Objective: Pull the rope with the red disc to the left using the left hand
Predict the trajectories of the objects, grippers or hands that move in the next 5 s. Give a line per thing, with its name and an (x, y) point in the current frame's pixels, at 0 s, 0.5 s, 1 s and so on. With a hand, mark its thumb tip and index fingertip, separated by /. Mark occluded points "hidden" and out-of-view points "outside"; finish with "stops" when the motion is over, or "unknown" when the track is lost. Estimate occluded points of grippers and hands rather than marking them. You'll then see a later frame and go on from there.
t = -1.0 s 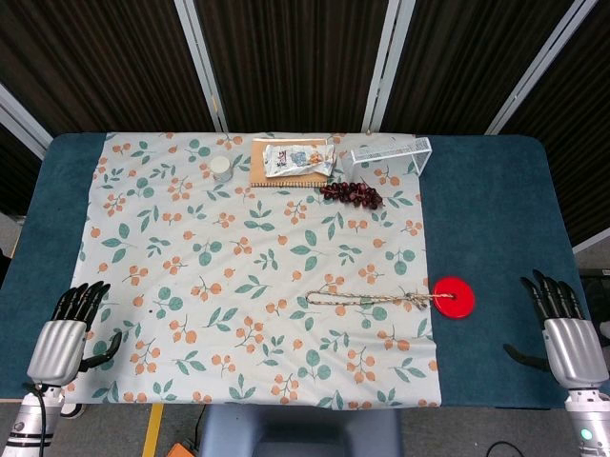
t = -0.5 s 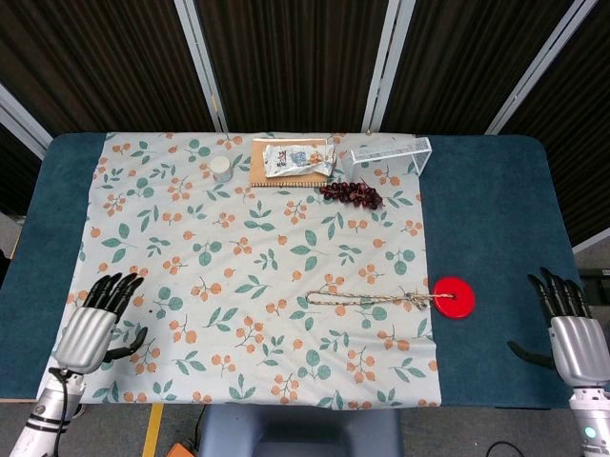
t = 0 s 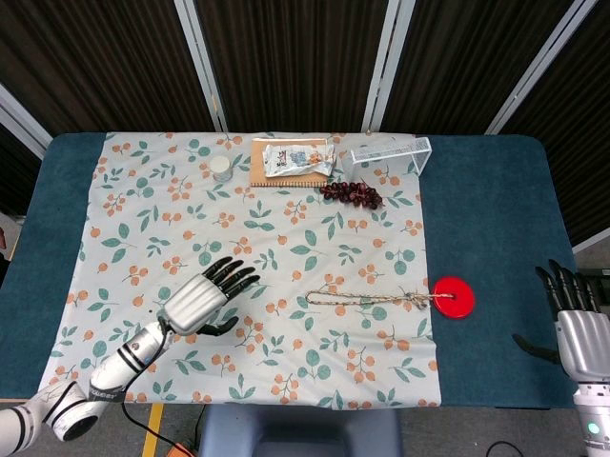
red disc: (454, 297) (454, 297) (454, 297) (454, 297) (447, 298) (429, 299) (407, 301) (327, 303) (176, 294) (149, 293) (149, 293)
braided beige rope: (378, 299) (378, 299) (378, 299) (378, 299) (372, 301) (357, 305) (334, 303) (253, 296) (94, 275) (74, 279) (108, 287)
left robot hand: (237, 318)/(259, 277) (269, 320)/(301, 287) (284, 319)/(321, 289) (285, 319)/(319, 292) (282, 318)/(307, 301) (280, 314)/(290, 304) (260, 304)/(266, 296) (176, 290)/(176, 282) (18, 269)/(20, 259) (8, 264)/(9, 252) (103, 270)/(99, 261)
right robot hand: (513, 335)/(536, 268) (524, 337)/(551, 270) (527, 336)/(555, 270) (528, 334)/(557, 268) (529, 333)/(558, 268) (528, 333)/(557, 268) (522, 335)/(548, 269) (514, 334)/(535, 269) (506, 333)/(523, 268) (506, 335)/(523, 268) (512, 336)/(531, 270)

